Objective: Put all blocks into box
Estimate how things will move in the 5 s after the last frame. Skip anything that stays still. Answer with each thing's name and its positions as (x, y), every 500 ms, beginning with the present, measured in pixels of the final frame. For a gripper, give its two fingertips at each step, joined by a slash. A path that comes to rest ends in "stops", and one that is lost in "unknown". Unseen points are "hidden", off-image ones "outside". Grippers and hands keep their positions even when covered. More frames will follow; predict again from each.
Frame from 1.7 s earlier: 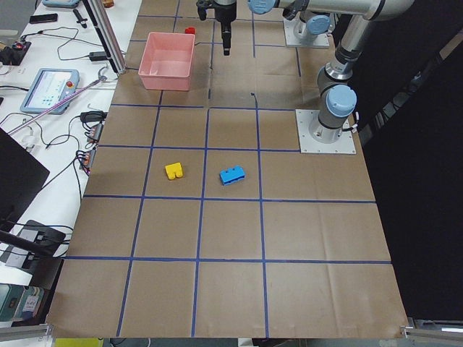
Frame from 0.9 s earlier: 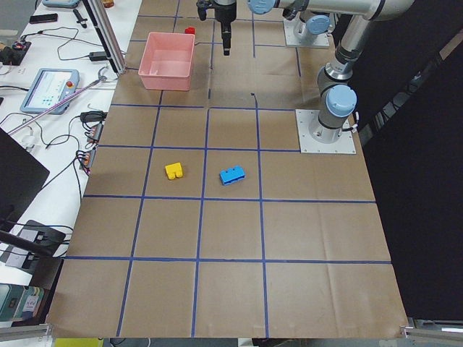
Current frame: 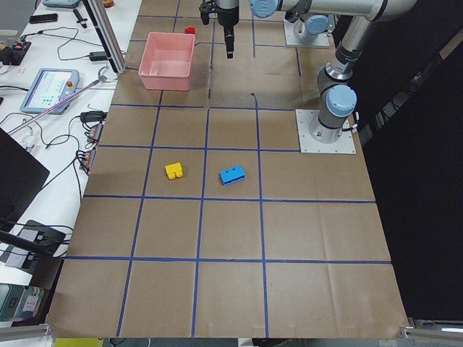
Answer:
robot's left gripper: (230, 58)/(229, 45) (240, 72)/(236, 57) (246, 105)/(238, 89) (244, 146)/(233, 129) (236, 175)/(224, 159) (232, 185)/(221, 169) (231, 185)/(221, 169) (234, 184)/(224, 168) (235, 183)/(225, 168) (234, 184)/(225, 169) (233, 183)/(225, 172)
robot's right gripper: outside outside outside outside outside (233, 7)/(224, 2) (232, 10)/(222, 5) (232, 12)/(223, 7) (231, 12)/(223, 8) (230, 10)/(223, 7) outside

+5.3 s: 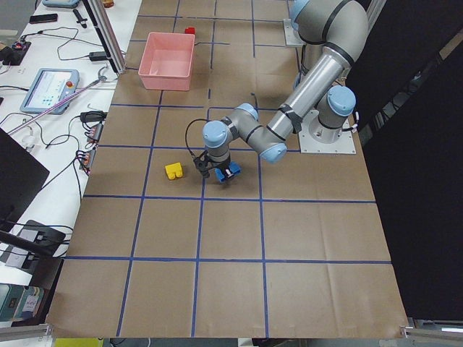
blue block: (227, 171) (203, 128) (179, 84) (170, 77) (162, 73) (155, 70) stops
green block: hidden hidden hidden hidden hidden hidden (194, 6) (187, 30) (179, 54) (174, 69) (174, 69)
robot's left gripper: (228, 178)/(221, 168) (209, 136)/(200, 127) (186, 88)/(174, 81) (164, 60)/(151, 54) (162, 51)/(145, 46) (167, 60)/(150, 53) (166, 90)/(153, 78) (163, 130)/(158, 114) (168, 162)/(165, 145) (176, 174)/(172, 158) (179, 180)/(174, 163)
robot's right gripper: outside outside outside outside outside outside (195, 12)/(196, 5) (178, 40)/(179, 32) (175, 52)/(176, 43) (174, 37)/(176, 27) (184, 0)/outside

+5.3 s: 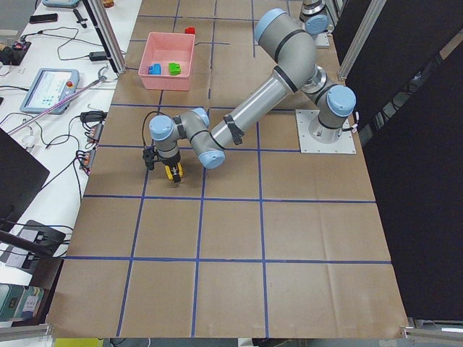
yellow block: (174, 171) (172, 170) (164, 123) (158, 87) hidden hidden hidden hidden hidden hidden hidden
red block: (190, 31) (190, 31) hidden hidden hidden hidden hidden (189, 25) (187, 13) (184, 11) (179, 26)
robot's left gripper: (179, 181)/(174, 165) (176, 178)/(172, 167) (163, 139)/(160, 128) (159, 87)/(159, 77) (163, 62)/(165, 53) (164, 59)/(167, 50) (167, 57)/(172, 46) (181, 47)/(186, 35) (205, 47)/(208, 34) (220, 57)/(222, 42) (223, 59)/(224, 45)
robot's right gripper: outside outside (191, 12)/(193, 3) (186, 26)/(187, 17) (186, 32)/(187, 23) (187, 34)/(188, 27) (188, 34)/(189, 30) (186, 28)/(186, 24) (185, 10)/(185, 7) (182, 10)/(183, 6) (174, 26)/(175, 23)

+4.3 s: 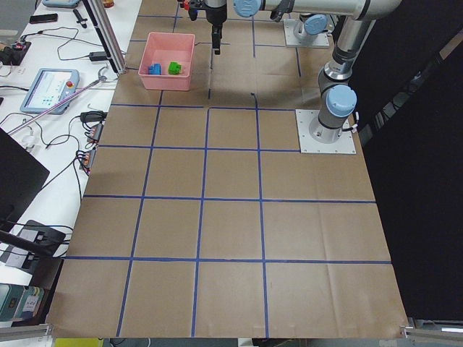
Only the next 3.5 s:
red block: (186, 5) (181, 20) (176, 35) (176, 48) (177, 54) stops
robot's right gripper: (184, 7)/(184, 4) (178, 19)/(178, 15) (170, 39)/(171, 36) (169, 43)/(171, 36) (176, 28)/(179, 18) outside outside outside

